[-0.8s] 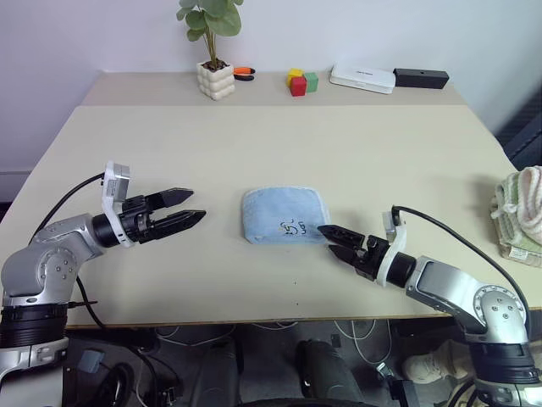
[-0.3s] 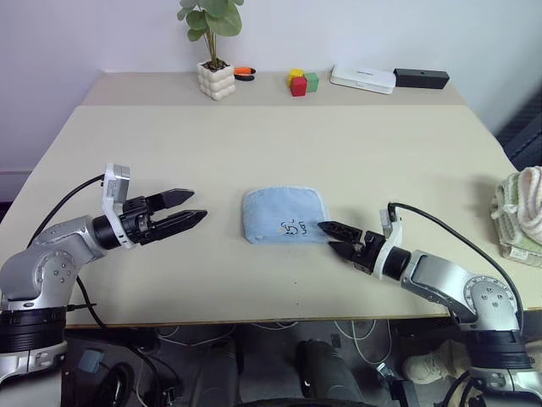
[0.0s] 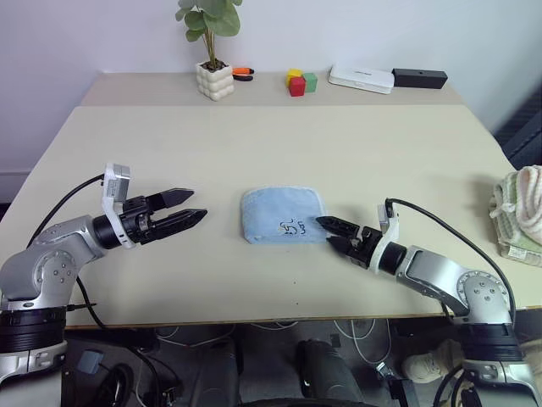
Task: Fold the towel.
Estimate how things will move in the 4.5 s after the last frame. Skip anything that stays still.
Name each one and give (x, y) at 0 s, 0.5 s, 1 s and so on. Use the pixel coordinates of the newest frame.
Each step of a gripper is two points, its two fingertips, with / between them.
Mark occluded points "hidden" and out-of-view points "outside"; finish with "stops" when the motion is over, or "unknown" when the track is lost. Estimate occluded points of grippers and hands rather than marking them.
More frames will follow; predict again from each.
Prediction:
light blue folded towel: (285, 215) (280, 215) (275, 213) (324, 171) (397, 169) (417, 182) (412, 188) stops
right gripper: (315, 219)/(325, 238) (303, 211)/(313, 234) (297, 220)/(302, 224) (343, 172)/(346, 177) (410, 175)/(410, 180) (420, 196)/(420, 201) (412, 203)/(412, 208) (422, 190)/(419, 206) (438, 158)/(461, 168) (349, 145)/(386, 138)

